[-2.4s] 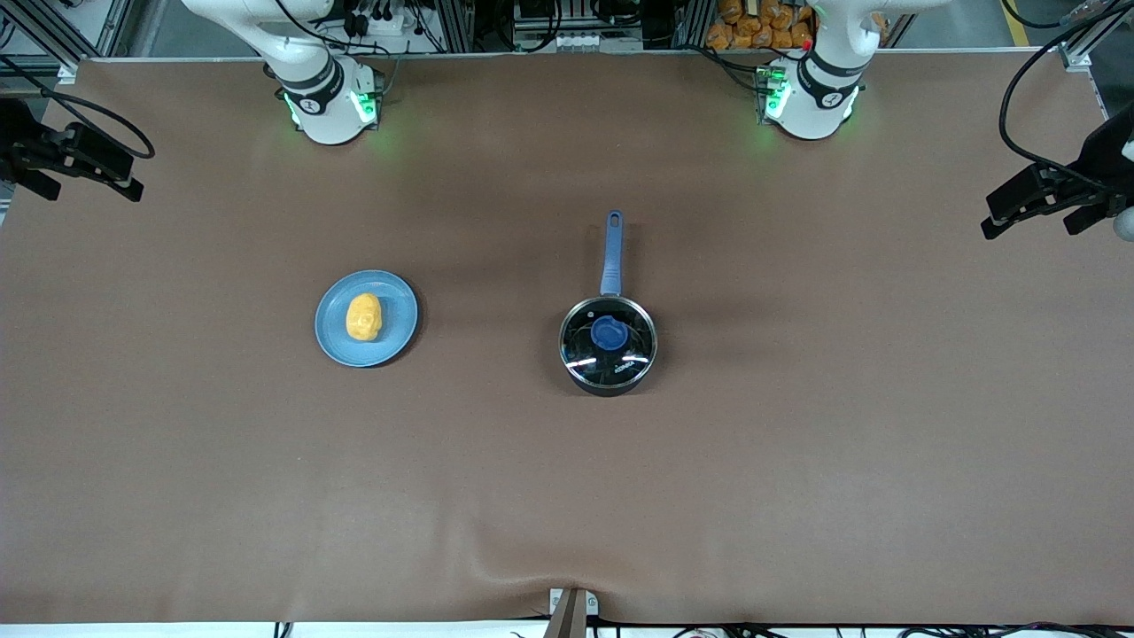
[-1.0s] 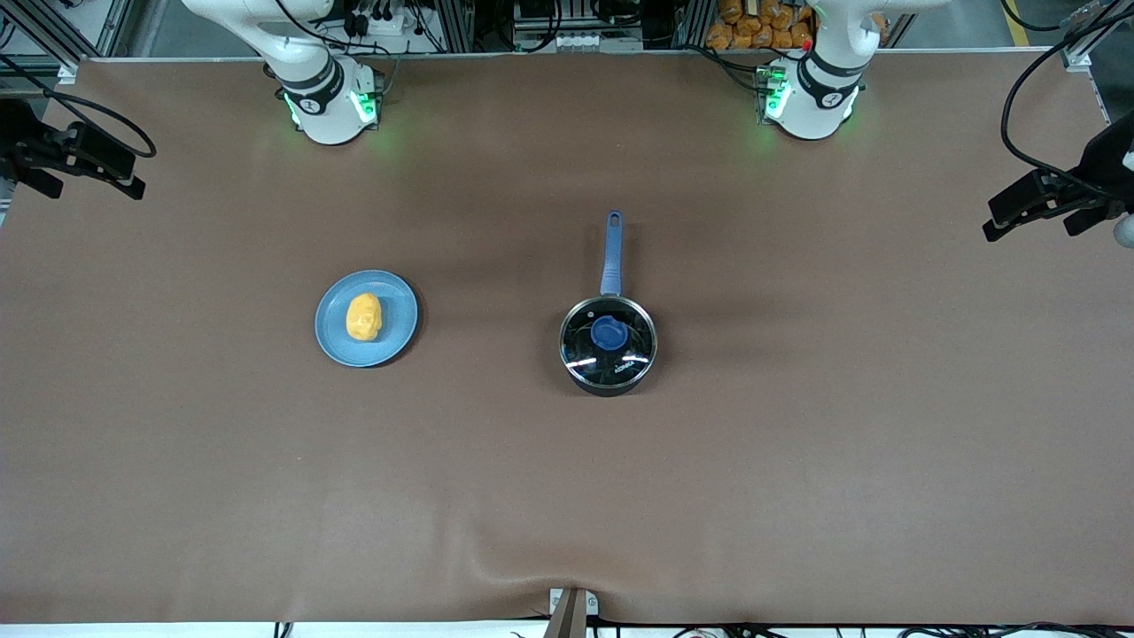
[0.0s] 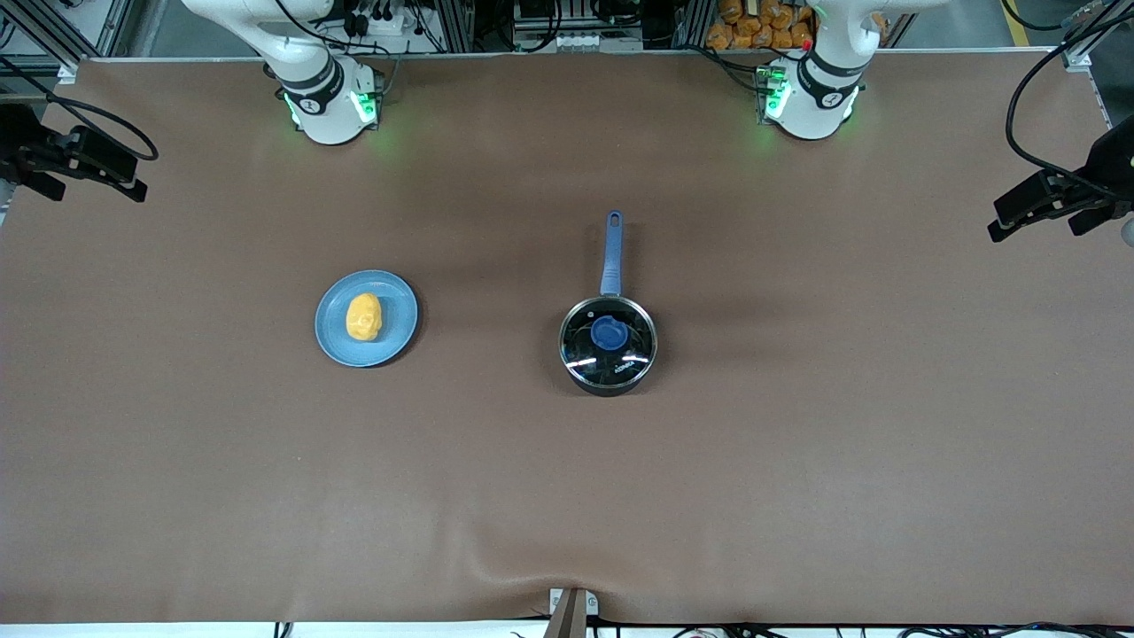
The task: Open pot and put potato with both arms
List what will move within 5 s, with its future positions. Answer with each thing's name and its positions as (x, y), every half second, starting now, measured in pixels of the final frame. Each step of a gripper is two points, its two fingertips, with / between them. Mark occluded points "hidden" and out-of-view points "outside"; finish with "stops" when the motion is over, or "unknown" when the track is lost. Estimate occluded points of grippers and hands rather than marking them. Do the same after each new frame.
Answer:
robot's left gripper: (995, 236)/(1070, 229) (990, 237)/(1064, 230) (866, 280)/(932, 272) (711, 299)/(770, 286) (627, 310)/(681, 299) (596, 330)/(647, 318) (585, 337)/(635, 325) (586, 340)/(635, 328) stops

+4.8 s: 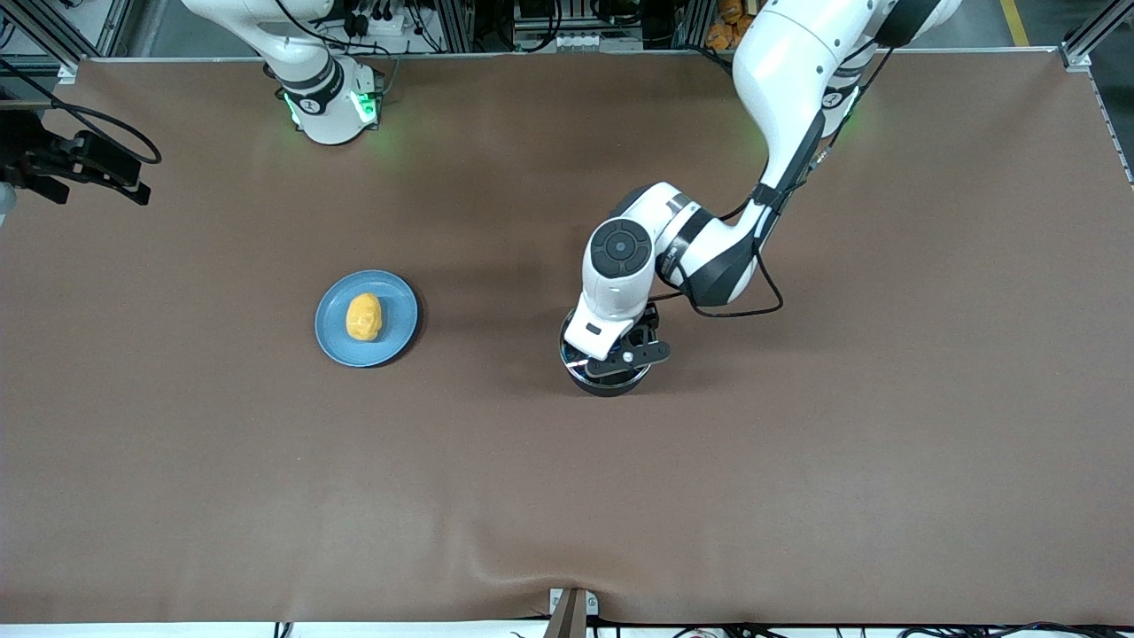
glass pot lid with blue knob: (608, 342) (608, 340) (621, 344) (672, 350) (764, 353) (816, 355) (818, 365) (806, 367) stops
yellow potato: (363, 317) (363, 317) (363, 317) (363, 317) (363, 317) (363, 317) (363, 317) (363, 317) (363, 317) (363, 317) (407, 322)
robot's left gripper: (587, 345)/(634, 333) (596, 345)/(622, 337) (600, 346)/(623, 339) (665, 362)/(689, 353) (765, 359)/(789, 352) (819, 365)/(843, 361) (808, 369)/(830, 366) (800, 372)/(822, 369) (792, 373)/(836, 367) (817, 373)/(868, 367) (875, 328)/(935, 321)
robot's right gripper: (69, 196)/(145, 197) (69, 196)/(145, 197) (69, 196)/(145, 197) (79, 206)/(153, 207) (137, 262)/(201, 263) (207, 310)/(263, 314) (269, 318)/(320, 321) (311, 316)/(358, 318) (328, 319)/(372, 321) (336, 316)/(377, 318) (348, 319)/(376, 320)

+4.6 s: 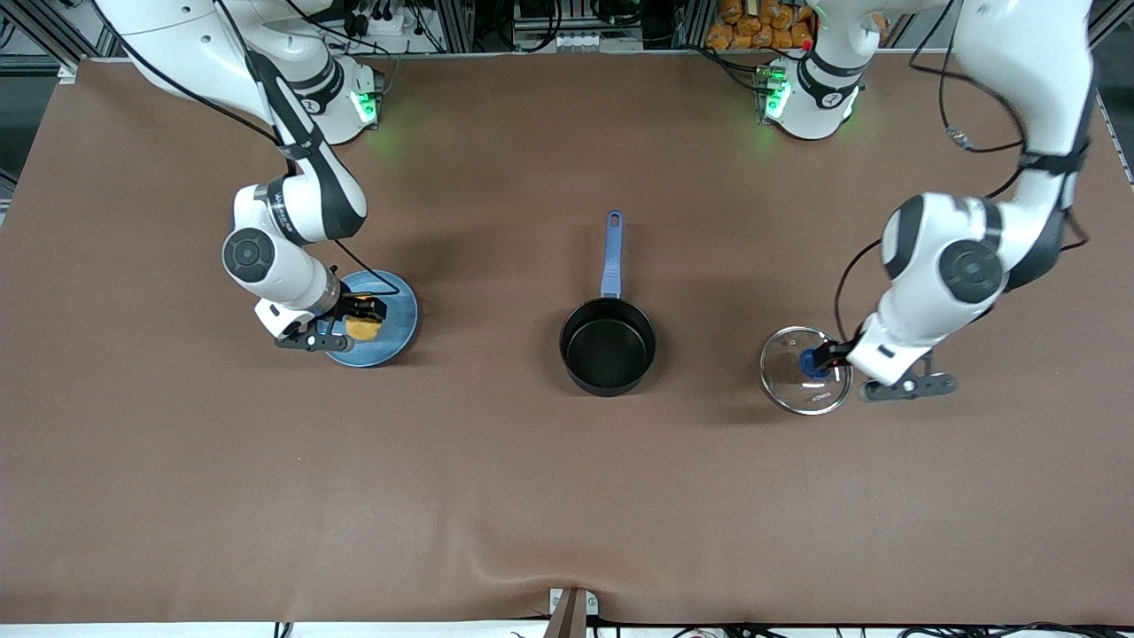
yellow potato: (363, 317) (412, 323) (460, 329) (522, 333) (597, 335) (607, 334) (612, 334) stops
robot's left gripper: (825, 370)/(877, 364) (878, 322)/(939, 316) (917, 276)/(985, 271) (962, 243)/(1036, 238) (986, 227)/(1063, 221) (968, 226)/(1043, 222) (952, 237)/(1024, 235) stops
robot's right gripper: (338, 316)/(376, 318) (350, 321)/(378, 322) (400, 328)/(431, 330) (518, 342)/(551, 343) (575, 343)/(608, 345) (591, 332)/(621, 333) (597, 335)/(627, 336) (595, 335)/(632, 336) (593, 340)/(641, 342) (527, 357)/(584, 365) (404, 332)/(466, 348)

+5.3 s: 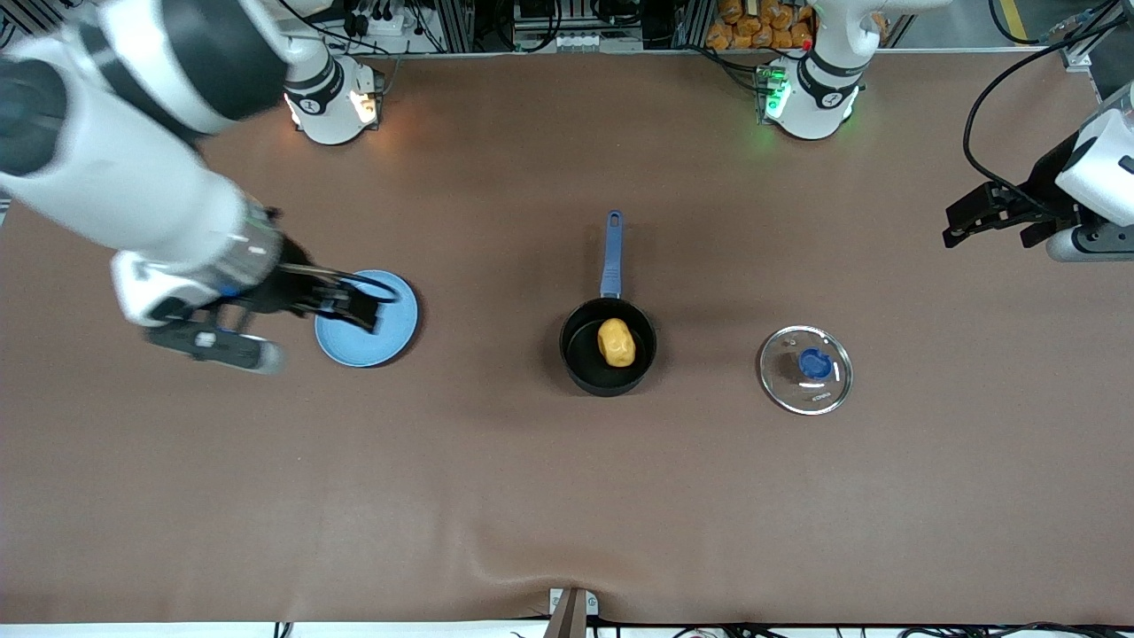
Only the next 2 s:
robot's right gripper: (309, 311)/(374, 326) (176, 279)/(251, 290) (82, 258)/(163, 262) (74, 225)/(152, 227) (81, 220)/(159, 219)

